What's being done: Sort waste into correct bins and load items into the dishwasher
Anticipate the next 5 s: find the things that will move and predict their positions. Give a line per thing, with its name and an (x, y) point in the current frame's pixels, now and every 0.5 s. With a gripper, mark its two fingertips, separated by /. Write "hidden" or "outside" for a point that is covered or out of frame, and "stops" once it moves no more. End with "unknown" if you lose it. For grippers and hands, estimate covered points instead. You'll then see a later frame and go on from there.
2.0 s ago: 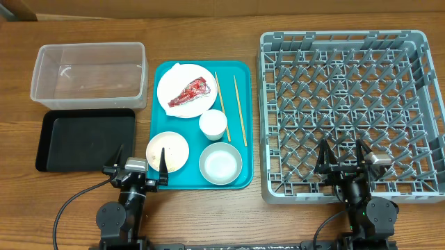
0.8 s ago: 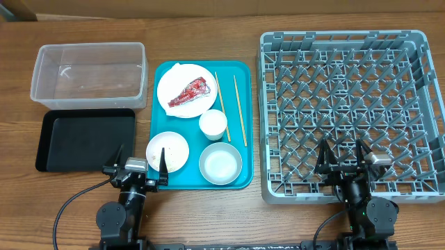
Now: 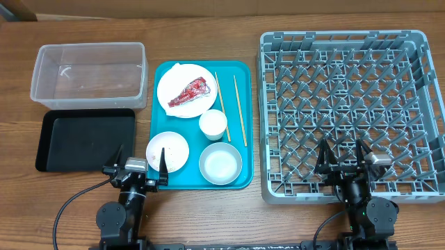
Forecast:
robot's left gripper: (124, 144)/(162, 149) (124, 144)/(162, 149) (124, 144)/(162, 149) (124, 144)/(162, 149) (124, 144)/(162, 149) (124, 144)/(162, 149) (124, 144)/(162, 149) (124, 144)/(162, 149) (117, 146)/(156, 148) (113, 140)/(153, 141) (107, 101)/(150, 104)
robot's right gripper: (328, 140)/(363, 139) (328, 140)/(363, 139) (328, 140)/(363, 139) (328, 140)/(363, 139) (328, 140)/(363, 139) (328, 140)/(363, 139) (328, 140)/(363, 139) (330, 138)/(365, 137) (330, 139)/(366, 139) (326, 140)/(361, 135) (334, 129)/(376, 121)

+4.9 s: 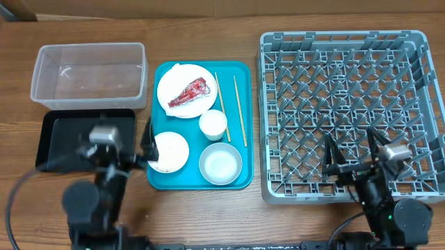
red wrapper: (190, 92) (190, 92) (190, 92) (189, 92) (186, 93) (161, 69) (131, 69) (122, 80) stops
white paper napkin: (185, 90) (185, 90) (185, 90) (185, 90) (185, 90) (167, 64) (131, 67) (114, 81) stops
robot's left gripper: (105, 117)/(149, 120) (107, 62)/(149, 63) (159, 67)/(190, 78) (177, 85)/(198, 100) (180, 92)/(195, 102) (184, 70)/(184, 70) (115, 62)/(116, 61) (104, 60)/(131, 51) (132, 50)/(164, 50) (168, 94)/(196, 98) (189, 109)/(209, 116)
robot's right gripper: (333, 135)/(375, 127) (332, 111)/(373, 107) (316, 108)/(352, 110) (314, 113)/(350, 115) (314, 113)/(350, 115) (314, 113)/(350, 115) (314, 113)/(350, 115) (314, 111)/(350, 113) (313, 111)/(348, 113) (308, 107)/(341, 108) (305, 108)/(338, 110)

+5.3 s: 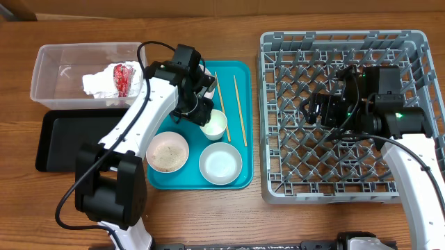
white cup: (213, 124) (212, 124) (211, 123) (203, 77) (215, 73) (230, 84) (231, 82) (249, 90) (281, 129) (290, 169) (289, 175)
robot's left gripper: (195, 115)/(209, 120) (198, 122)/(206, 125) (203, 120)/(203, 120) (193, 78)/(193, 78) (211, 79)/(211, 79) (225, 87)/(225, 87) (225, 86)/(225, 86) (215, 77)/(219, 73) (185, 73)/(200, 71) (169, 70)/(188, 69) (165, 73)/(185, 73)
robot's right gripper: (305, 108)/(337, 110) (305, 108)/(337, 111) (305, 110)/(337, 112) (274, 83)/(298, 81) (237, 85)/(246, 70) (231, 90)/(237, 77) (230, 93)/(234, 82) (254, 85)/(262, 83) (295, 136)/(315, 143) (292, 172)/(316, 179) (277, 161)/(309, 169)

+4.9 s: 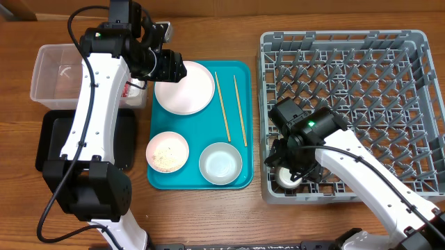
pink bowl: (168, 151) (168, 151) (168, 151) (166, 150) (164, 140) (134, 136) (108, 140) (106, 136) (101, 128) (101, 126) (120, 128)
rice: (166, 157) (166, 157) (166, 157) (165, 155) (163, 145) (132, 142) (105, 148) stops
robot's left gripper: (166, 73)/(186, 73) (158, 78)/(176, 78) (189, 133)/(203, 133) (182, 150)/(195, 148) (185, 150)/(186, 150) (144, 125)/(144, 125) (112, 134)/(112, 134) (119, 127)/(119, 127) (98, 121)/(98, 121) (93, 119)/(93, 119) (93, 119)/(93, 119)
robot's right gripper: (281, 167)/(312, 175) (261, 125)/(295, 130) (286, 109)/(322, 120) (288, 112)/(324, 122) (288, 111)/(324, 122) (288, 109)/(324, 120) stops

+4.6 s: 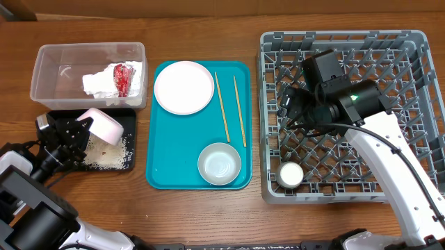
pink bowl: (102, 126) (127, 129) (152, 131) (169, 136) (176, 148) (176, 149) (174, 148) (172, 148) (172, 148) (176, 146) (196, 127)
robot's left gripper: (93, 119)/(93, 119) (96, 115)/(96, 115) (165, 116)/(165, 116) (190, 140)/(190, 140) (185, 142)/(198, 143) (159, 108)/(174, 106) (143, 96)/(159, 93) (97, 85)/(131, 71) stops
robot's right gripper: (288, 109)/(323, 119) (286, 105)/(321, 116) (284, 103)/(320, 112) (279, 100)/(314, 108) (264, 92)/(298, 98) (247, 82)/(275, 89) (219, 119)/(245, 119) (191, 132)/(209, 129) (190, 143)/(199, 142) (196, 146)/(196, 146) (215, 133)/(215, 133)

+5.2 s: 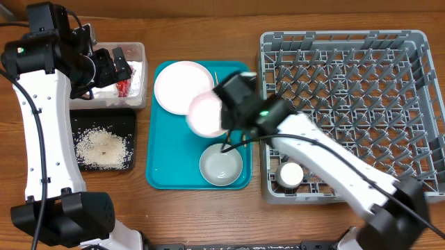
pink bowl: (209, 115) (284, 55) (311, 40) (297, 50) (284, 62) (280, 78) (280, 79) (278, 84) stops
pale grey bowl: (221, 165) (221, 165) (221, 165) (221, 165) (221, 165) (221, 165) (221, 165) (221, 165) hidden hidden (305, 93)
robot's right gripper: (241, 113)/(241, 113) (312, 66)/(312, 66) (326, 46)/(326, 46) (315, 54)/(315, 54) (283, 64)/(299, 59) (239, 85)/(274, 71) (228, 149)/(251, 139) (238, 165)/(254, 157) (246, 162)/(247, 162) (305, 108)/(305, 108) (333, 109)/(333, 109)

